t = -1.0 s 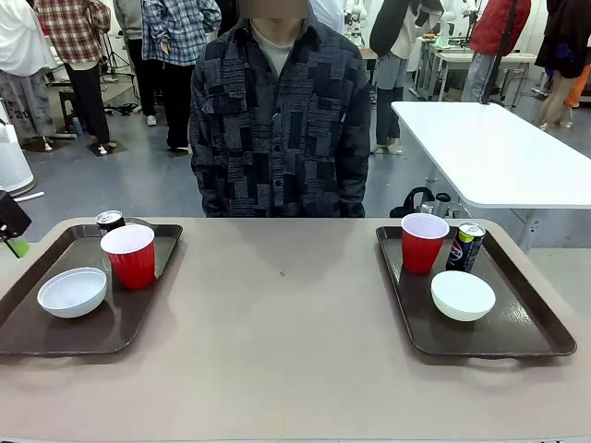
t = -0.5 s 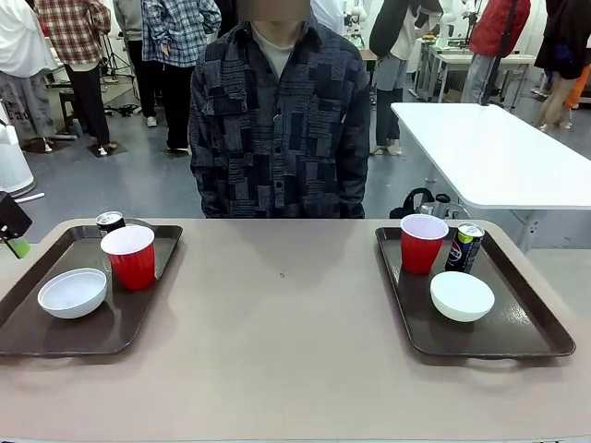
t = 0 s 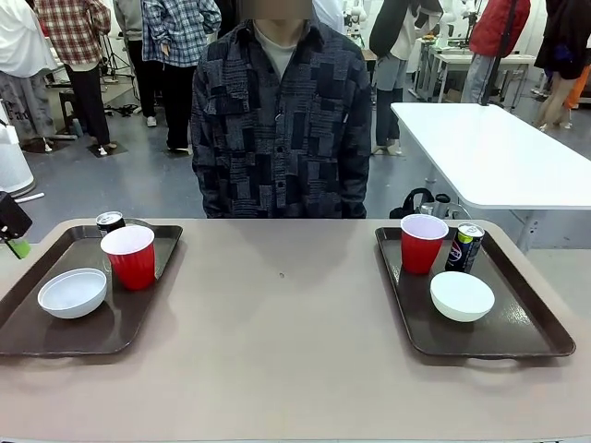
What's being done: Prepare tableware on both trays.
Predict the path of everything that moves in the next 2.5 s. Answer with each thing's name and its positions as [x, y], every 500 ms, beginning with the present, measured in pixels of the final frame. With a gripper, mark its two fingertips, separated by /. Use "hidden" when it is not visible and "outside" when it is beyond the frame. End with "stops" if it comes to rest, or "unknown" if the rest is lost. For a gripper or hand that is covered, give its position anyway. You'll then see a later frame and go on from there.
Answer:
robot's left gripper: [22, 257]/outside outside outside outside outside outside

